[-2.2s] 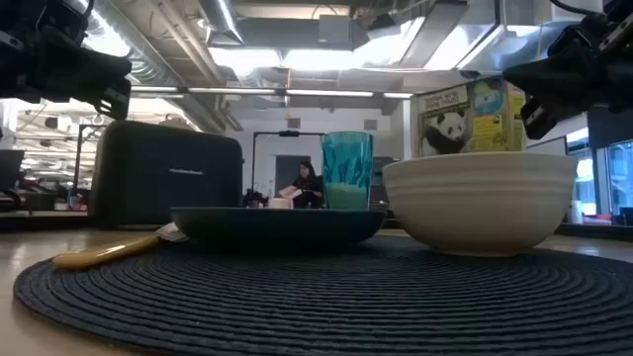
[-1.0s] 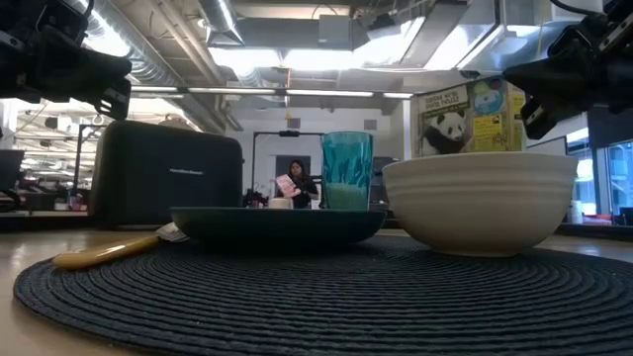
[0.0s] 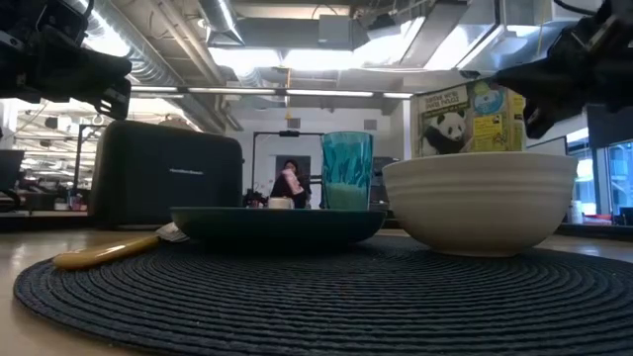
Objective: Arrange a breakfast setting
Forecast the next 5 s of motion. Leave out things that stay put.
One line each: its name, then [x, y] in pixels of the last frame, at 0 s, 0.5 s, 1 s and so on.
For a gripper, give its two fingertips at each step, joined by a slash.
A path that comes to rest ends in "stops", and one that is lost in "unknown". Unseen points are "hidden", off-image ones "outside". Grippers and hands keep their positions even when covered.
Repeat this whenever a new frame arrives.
panda cereal box: [473, 153] [473, 153] [473, 153] [473, 153] [473, 153] [473, 153] [472, 154] [466, 141] [448, 72] [430, 4] [388, 1]
robot's left gripper: [128, 68]/[128, 68] [131, 52]/[131, 52] outside outside outside outside outside [265, 37]/[273, 28] [259, 51]/[266, 44] [298, 21]/[305, 3] outside
robot's right gripper: [494, 78]/[494, 78] [504, 25]/[504, 25] outside outside [526, 32]/[539, 46] [522, 109]/[541, 116] [504, 110]/[525, 118] [482, 127]/[494, 132] [479, 95]/[479, 95] outside outside

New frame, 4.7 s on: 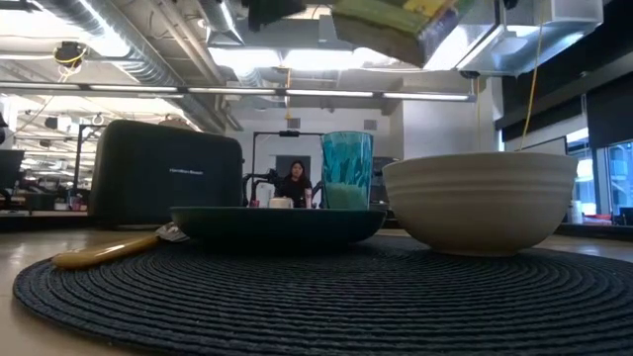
panda cereal box: [413, 2] [371, 1] [341, 0] [321, 2] [287, 8] [310, 24] [334, 40] [351, 57] [356, 55] [363, 50] [360, 48]
robot's left gripper: [306, 3]/outside outside outside outside [222, 10]/outside [244, 43]/[224, 32] [267, 36]/[245, 29] [284, 40]/[259, 40] [292, 37]/[266, 42] [299, 26]/[272, 35] [296, 26]/[269, 37]

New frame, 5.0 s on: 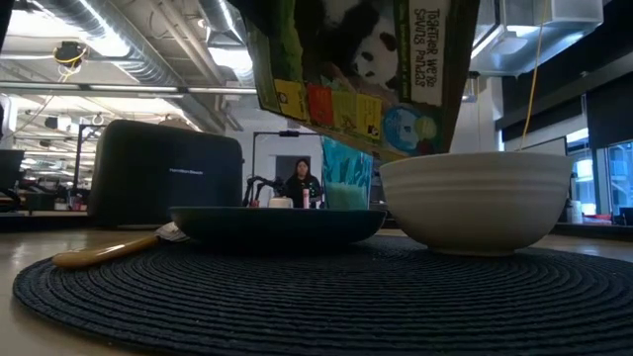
panda cereal box: [360, 48] [355, 51] [356, 47] [353, 43] [352, 43] [345, 47] [339, 43] [334, 39] [332, 34] [333, 28] [333, 22]
robot's left gripper: [296, 26]/[269, 37] [291, 28]/[264, 37] [293, 20]/[266, 32] [289, 12]/[262, 25] [289, 11]/[262, 24] [280, 20]/[253, 29] [272, 23]/[247, 27] [265, 20]/[243, 17] [262, 26]/[241, 20] stops

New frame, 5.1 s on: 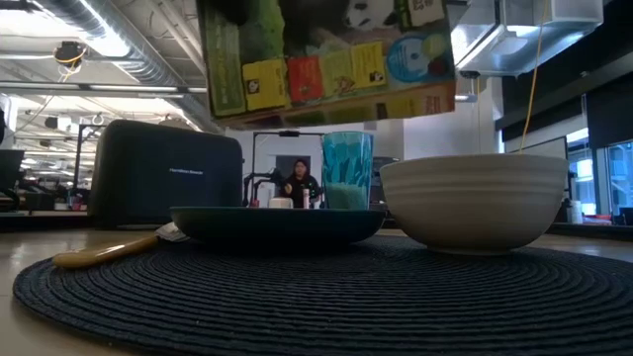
panda cereal box: [325, 28] [315, 10] [292, 0] hidden [307, 1] [318, 5] [413, 15] [472, 81] [480, 139] [482, 152] [486, 153]
robot's left gripper: [257, 33]/[240, 25] [256, 30]/[241, 18] outside outside outside [293, 2]/outside outside [288, 17]/outside [297, 18]/outside [295, 25]/outside [283, 32]/[293, 8]
robot's right gripper: outside outside outside outside outside outside outside [464, 23]/[464, 23] [472, 85]/[472, 85] [473, 94]/[480, 96] [472, 66]/[486, 72]

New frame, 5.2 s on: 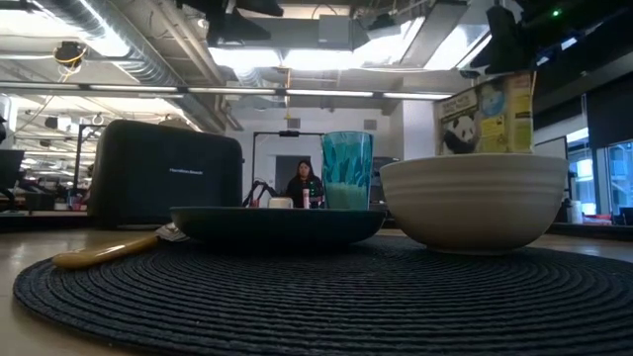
bagel half: [175, 144] [175, 144] [175, 145] [174, 144] [176, 132] [195, 127] [215, 122] hidden hidden hidden hidden
robot's left gripper: [270, 35]/[282, 16] [197, 91]/[207, 90] [181, 116]/[186, 115] [181, 132]/[183, 132] [170, 102]/[171, 102] [202, 2]/[202, 2] [227, 51]/[227, 50] [242, 163]/[242, 162] [248, 168]/[251, 161] [223, 97]/[226, 88] [80, 83]/[73, 67]
robot's right gripper: [472, 66]/[486, 71] outside/[476, 2] [445, 1]/[454, 13] outside/[456, 12] outside/[458, 6] outside outside outside/[452, 6] outside/[452, 13] [444, 0]/[453, 15] outside/[455, 8]

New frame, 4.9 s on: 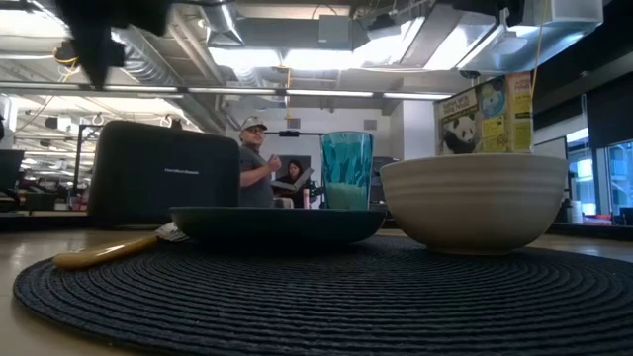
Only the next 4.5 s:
robot's left gripper: [102, 91]/[98, 77] outside outside outside outside outside outside outside outside [242, 77]/[241, 77]
robot's right gripper: outside/[454, 7] [431, 9]/[441, 23] [421, 15]/[431, 29] [420, 10]/[429, 25] [419, 9]/[428, 25] [419, 9]/[428, 24] [419, 9]/[428, 24] [419, 6]/[428, 22] outside/[427, 16] outside/[434, 13]

